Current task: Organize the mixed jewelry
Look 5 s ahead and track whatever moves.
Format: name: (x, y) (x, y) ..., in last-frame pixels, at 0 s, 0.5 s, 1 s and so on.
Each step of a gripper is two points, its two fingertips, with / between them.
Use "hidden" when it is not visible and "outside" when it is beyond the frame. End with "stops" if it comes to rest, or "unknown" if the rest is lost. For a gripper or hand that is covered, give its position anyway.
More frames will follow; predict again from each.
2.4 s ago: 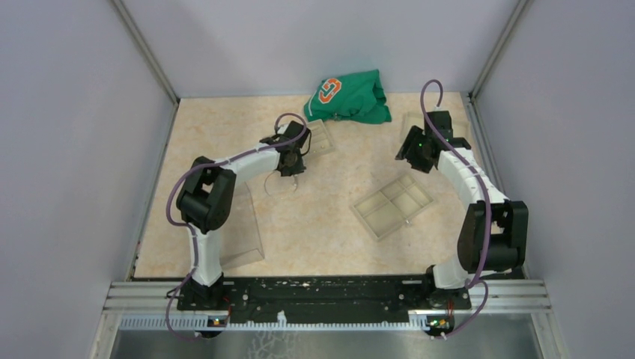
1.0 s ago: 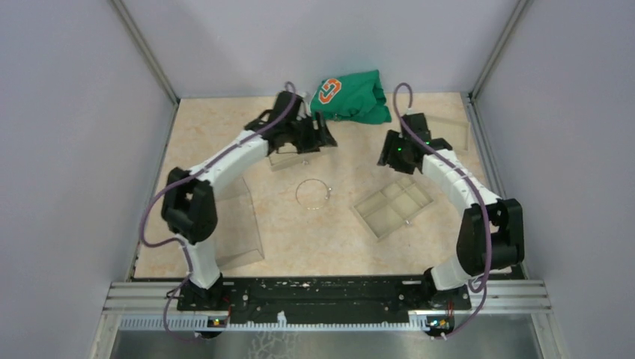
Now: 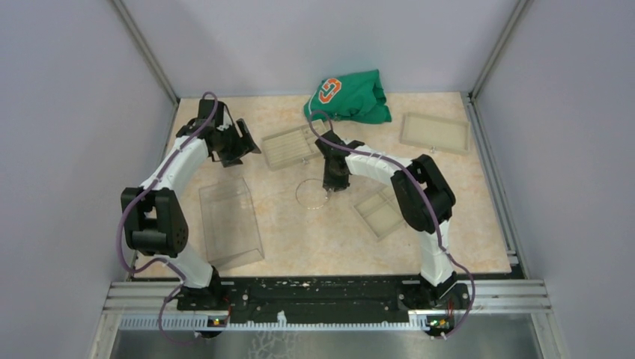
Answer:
thin silver bangle: (313, 194) (315, 191) (338, 168) (384, 147) (412, 132) (424, 129) stops
robot's left gripper: (242, 162)/(259, 151) (244, 161)/(261, 151) (244, 159)/(261, 148) (245, 157)/(262, 146) (245, 156)/(262, 145) (243, 156)/(260, 145) (242, 157)/(258, 146) (240, 157)/(257, 145) (242, 161)/(263, 151) (207, 189)/(233, 175) (208, 227)/(229, 206)
robot's right gripper: (328, 189)/(335, 189) (331, 187)/(332, 187) (356, 160)/(357, 161) (404, 143)/(405, 143) (434, 131)/(435, 132) (444, 124)/(445, 124) (446, 130)/(447, 131) (436, 127)/(446, 134) (402, 128)/(415, 135) (378, 144)/(392, 149) (369, 147)/(384, 152)

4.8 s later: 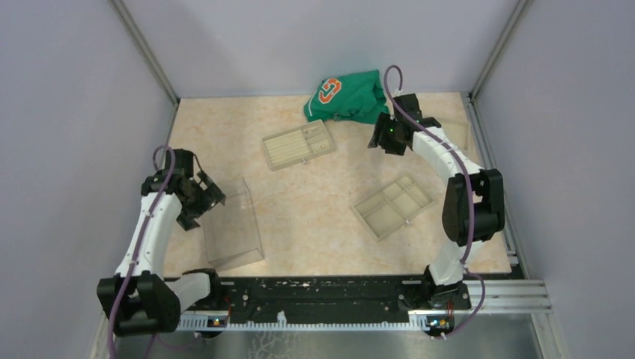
beige drawer with ring rolls: (299, 145) (299, 145) (299, 145) (299, 145) (298, 149) (298, 156) (327, 161) (328, 183) (326, 223) (315, 228) (311, 221)
clear acrylic jewelry case: (230, 223) (254, 213) (262, 210) (262, 210) (263, 213) stops
robot's left gripper: (200, 223)/(223, 203) (231, 216)/(247, 195) (217, 163)/(237, 146) (214, 160)/(235, 144) (214, 162)/(235, 147) (217, 163)/(237, 147) (220, 165)/(240, 150) (227, 202)/(246, 185) (232, 211)/(250, 192) (239, 217)/(255, 197) (247, 207)/(261, 187)
robot's right gripper: (370, 146)/(385, 150) (361, 146)/(376, 150) (324, 156)/(337, 161) (319, 145)/(327, 153) (323, 152)/(325, 154) (330, 153)/(331, 153) (354, 150)/(355, 150) (352, 161)/(352, 161) (345, 200)/(346, 200) (334, 204)/(335, 204) (330, 194)/(331, 194)

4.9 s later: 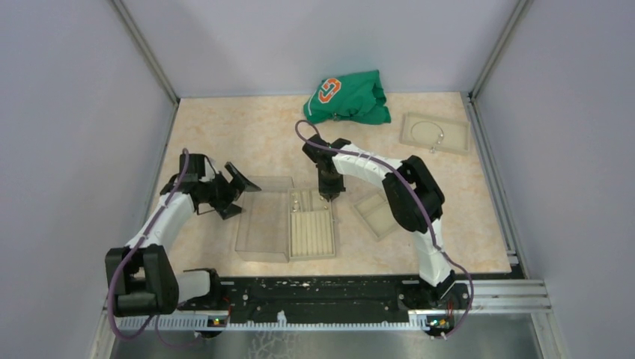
beige drawer with ring rolls: (312, 224) (311, 203) (312, 202) (309, 200) (302, 199) (298, 198) (298, 198) (292, 201) stops
clear acrylic jewelry case: (264, 219) (269, 198) (270, 198) (271, 197) (273, 196) (275, 194) (275, 194) (284, 196) stops
robot's left gripper: (245, 209)/(260, 189) (247, 184)/(261, 164) (249, 187)/(263, 167) (252, 184)/(265, 165) (253, 184)/(266, 165) (252, 180)/(265, 161) (251, 179)/(266, 162) (265, 185)/(281, 170) (262, 183)/(279, 168) (261, 142)/(284, 134) (279, 144)/(303, 140)
robot's right gripper: (331, 198)/(332, 198) (332, 180)/(332, 180) (331, 179)/(331, 179) (326, 177)/(326, 177) (321, 176)/(322, 176) (316, 175)/(325, 177) (324, 177)/(324, 177) (306, 178)/(307, 178) (324, 178)/(326, 178) (401, 155)/(416, 163) (412, 205)/(424, 215)

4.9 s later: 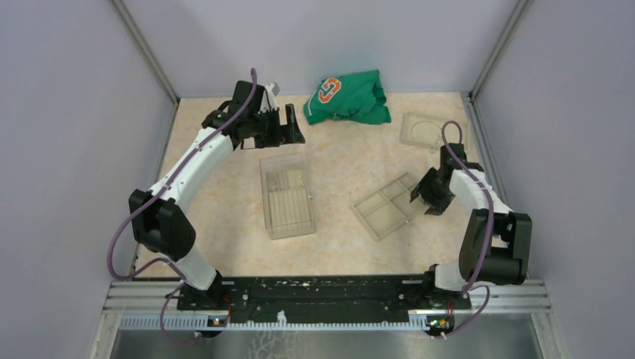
beige drawer with divided compartments: (393, 206) (392, 205) (393, 197) (355, 187) (339, 185) (334, 187) (331, 193) stops
robot's left gripper: (279, 144)/(303, 140) (277, 145)/(302, 141) (257, 154)/(282, 146) (251, 165)/(275, 156) (255, 169)/(279, 160) (262, 178)/(283, 169) (266, 177)/(286, 167) stops
robot's right gripper: (413, 201)/(426, 212) (416, 210)/(419, 212) (420, 196)/(421, 196) (368, 168)/(368, 168) (357, 175)/(357, 175) (350, 171)/(351, 171) (346, 176)/(346, 176) stops

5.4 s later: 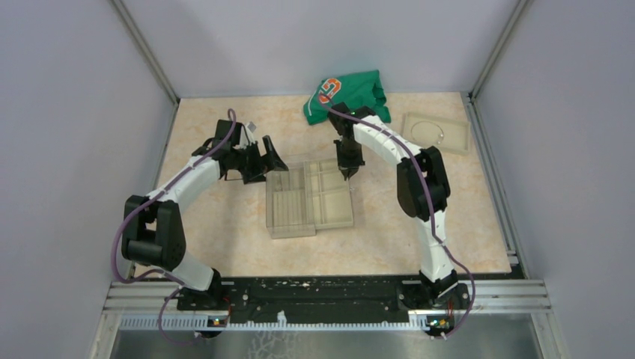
beige drawer with divided compartments: (329, 194) (323, 195) (309, 196) (300, 196) (301, 197) (303, 197) (301, 197) (295, 197) stops
robot's left gripper: (268, 179)/(287, 169) (269, 181)/(288, 170) (269, 180)/(288, 170) (269, 181)/(288, 170) (269, 181)/(288, 170) (270, 181)/(289, 171) (270, 181)/(289, 171) (270, 181)/(288, 170) (261, 159)/(281, 148) (260, 153)/(280, 142) (261, 154)/(280, 143)
robot's right gripper: (347, 178)/(348, 178) (344, 179)/(345, 179) (325, 182)/(326, 182) (322, 175)/(331, 176) (326, 173)/(327, 173) (316, 174)/(316, 174) (333, 172)/(334, 172) (315, 180)/(315, 181) (399, 138)/(410, 145) (444, 138)/(452, 148) (447, 147)/(453, 157)

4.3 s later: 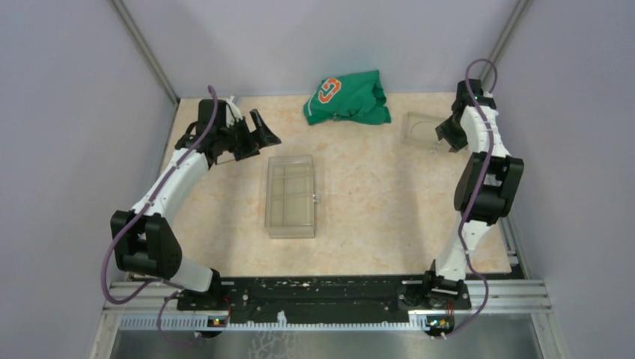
thin silver bangle: (426, 134) (426, 134) (427, 133) (427, 134) (414, 144) (395, 172) (358, 198) (352, 202) (342, 202) (337, 203) (336, 203)
plain undivided beige drawer: (435, 133) (435, 133) (435, 133) (434, 133) (423, 138) (401, 164) (358, 185) (351, 190) (341, 190) (336, 191) (335, 191)
robot's left gripper: (260, 151)/(279, 141) (260, 153)/(280, 143) (261, 155)/(281, 144) (262, 155)/(281, 144) (262, 158)/(281, 147) (262, 158)/(281, 147) (263, 159)/(282, 148) (264, 168)/(282, 157) (265, 170)/(284, 159) stops
robot's right gripper: (441, 141)/(450, 151) (446, 146)/(452, 155) (448, 147)/(453, 156) (449, 146)/(452, 154) (448, 150)/(448, 151) (430, 168)/(430, 168) (380, 175)/(381, 175) (367, 175)/(368, 175) (357, 175)/(358, 175) stops

